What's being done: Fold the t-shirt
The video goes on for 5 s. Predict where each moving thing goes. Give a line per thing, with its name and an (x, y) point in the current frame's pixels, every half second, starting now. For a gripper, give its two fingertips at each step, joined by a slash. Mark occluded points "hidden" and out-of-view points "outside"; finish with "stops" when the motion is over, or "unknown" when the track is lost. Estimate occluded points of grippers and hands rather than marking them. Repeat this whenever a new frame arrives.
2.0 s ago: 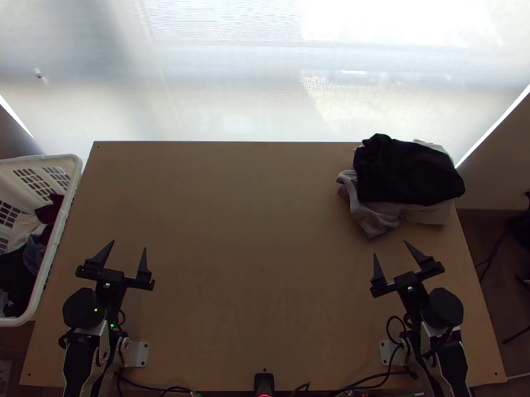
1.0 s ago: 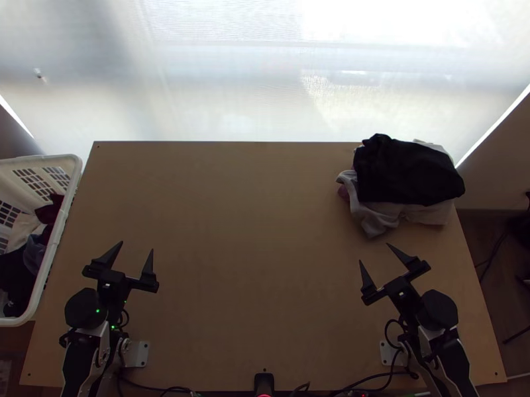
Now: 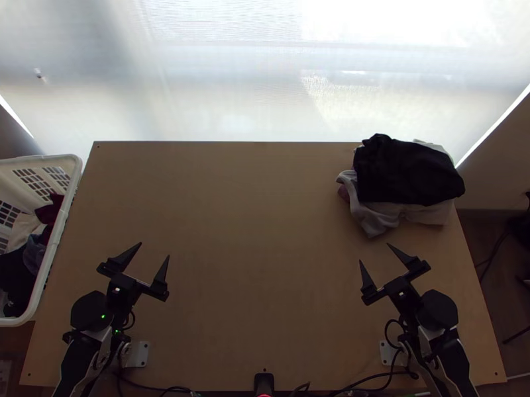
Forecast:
blue t-shirt: (36, 251) hidden hidden hidden hidden (36, 251) (36, 253) (33, 250) (31, 248) (28, 240) (62, 216)
robot's left gripper: (145, 245)/(173, 259) (118, 233)/(150, 240) (44, 234)/(75, 223) (22, 247)/(51, 236) (19, 253)/(46, 244) (21, 258)/(46, 251) (31, 255)/(55, 250) (29, 258)/(52, 252) (45, 262)/(53, 260) (27, 241)/(27, 241) (45, 183)/(46, 183)
robot's right gripper: (357, 262)/(385, 243) (356, 262)/(385, 243) (356, 262)/(385, 243) (356, 262)/(385, 243) (352, 265)/(380, 244) (356, 262)/(383, 242) (372, 249)/(403, 234) (380, 216)/(414, 201) (394, 202)/(431, 188) (386, 211)/(421, 195) (385, 214)/(419, 197)

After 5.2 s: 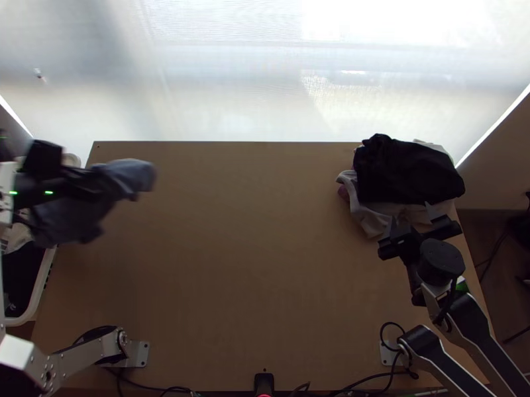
blue t-shirt: (86, 202) (152, 224) (218, 246) (229, 249) (227, 246) (225, 246) (225, 247) (236, 257) (248, 266) (250, 265) (251, 235)
robot's left gripper: (110, 177)/(111, 178) (247, 218)/(253, 227) (230, 216)/(249, 245) (170, 221)/(190, 241) (144, 218)/(166, 234) (136, 221)/(159, 237) (133, 221)/(156, 237) (168, 220)/(187, 240) (218, 213)/(233, 233) (228, 232)/(233, 238) (185, 188)/(185, 188)
robot's right gripper: (390, 217)/(425, 201) (409, 230)/(447, 217) (392, 231)/(427, 216) (314, 227)/(338, 203) (277, 242)/(295, 219) (270, 277)/(285, 253) (275, 278)/(275, 277) (283, 271)/(283, 270) (290, 276)/(290, 274) (290, 275)/(290, 273) (311, 232)/(312, 231)

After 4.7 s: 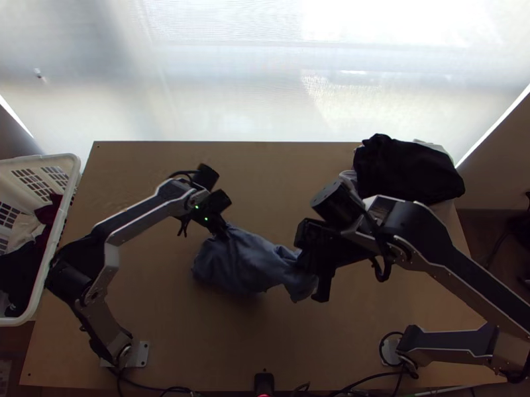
blue t-shirt: (251, 264) (252, 215) (254, 255) (256, 280) (256, 280) (255, 278) (254, 253) (255, 244) (257, 257) (259, 270) (276, 260)
robot's left gripper: (222, 229)/(222, 229) (161, 177)/(161, 177) (163, 255)/(163, 255) (185, 298)/(185, 298) (188, 303)/(188, 303) (186, 299)/(186, 299) (158, 250)/(158, 250) (99, 221)/(99, 221) (106, 247)/(106, 247) (133, 243)/(133, 243) (205, 276)/(205, 276)
robot's right gripper: (294, 267)/(295, 265) (321, 224)/(322, 223) (333, 290)/(342, 277) (334, 298)/(350, 277) (314, 287)/(330, 269) (315, 269)/(316, 267) (340, 222)/(340, 221) (377, 225)/(378, 224) (371, 271)/(372, 270) (357, 260)/(357, 259) (321, 205)/(322, 204)

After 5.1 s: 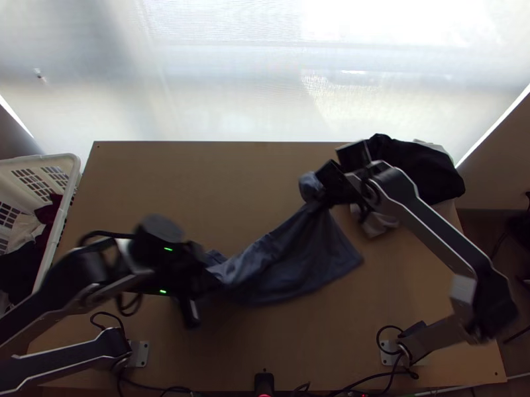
blue t-shirt: (280, 256) (274, 265) (272, 280) (272, 280) (272, 280) (272, 280) (272, 280) (272, 280) (272, 280) (270, 283) (266, 279)
robot's left gripper: (228, 290)/(228, 290) (324, 336)/(324, 338) (352, 323)/(349, 365) (284, 258)/(289, 301) (231, 177)/(244, 204) (271, 171)/(282, 197) (292, 177)/(302, 203) (298, 198)/(305, 223) (296, 216)/(298, 227) (290, 214)/(290, 214) (256, 183)/(256, 183)
robot's right gripper: (307, 194)/(308, 193) (254, 177)/(256, 176) (238, 190)/(257, 171) (269, 188)/(291, 170) (293, 263)/(311, 234) (340, 346)/(346, 310) (343, 363)/(346, 329) (334, 367)/(336, 333) (326, 362)/(327, 340) (323, 350)/(323, 350) (315, 320)/(315, 320)

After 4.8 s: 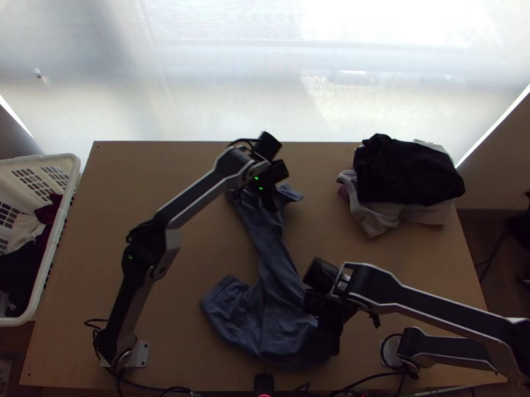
blue t-shirt: (267, 285) (264, 268) (260, 251) (256, 234) (246, 229) (237, 224) (231, 221) stops
robot's left gripper: (272, 192)/(272, 192) (224, 165)/(224, 165) (174, 150)/(174, 150) (178, 173)/(178, 173) (158, 160)/(158, 160) (145, 147)/(145, 147) (135, 149)/(135, 149) (137, 154)/(137, 154) (136, 158)/(136, 158) (138, 160)/(138, 160) (142, 161)/(142, 161)
robot's right gripper: (318, 331)/(318, 331) (320, 299)/(320, 299) (360, 236)/(360, 236) (366, 259)/(378, 243) (324, 272)/(334, 251) (278, 251)/(288, 232) (259, 257)/(267, 238) (251, 255)/(257, 237) (256, 243)/(262, 227) (261, 236)/(267, 219) (262, 236)/(269, 218)

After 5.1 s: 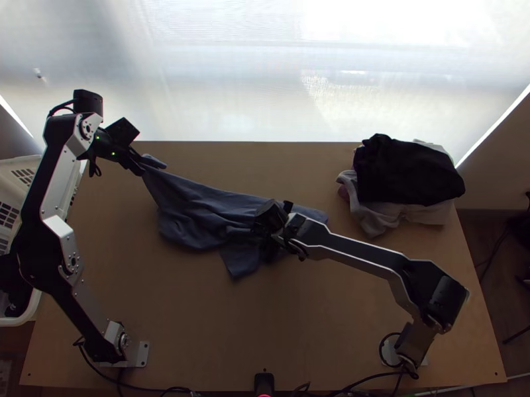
blue t-shirt: (231, 219) (231, 220) (232, 219) (233, 218) (233, 218) (233, 219) (233, 219) (235, 216) (233, 224) (217, 255) (227, 268)
robot's left gripper: (142, 161)/(142, 161) (128, 151)/(145, 168) (128, 175)/(143, 203) (168, 235)/(174, 267) (181, 254)/(181, 283) (171, 225)/(177, 252) (167, 214)/(176, 239) (169, 217)/(170, 218) (125, 183)/(125, 183) (84, 198)/(84, 198) (64, 221)/(64, 221)
robot's right gripper: (263, 236)/(269, 218) (266, 223)/(267, 222) (271, 201)/(271, 201) (277, 192)/(277, 191) (272, 192)/(273, 191) (272, 195)/(272, 194) (270, 195)/(270, 195) (274, 193)/(274, 193) (290, 222)/(290, 222) (296, 267)/(296, 267) (312, 260)/(312, 260)

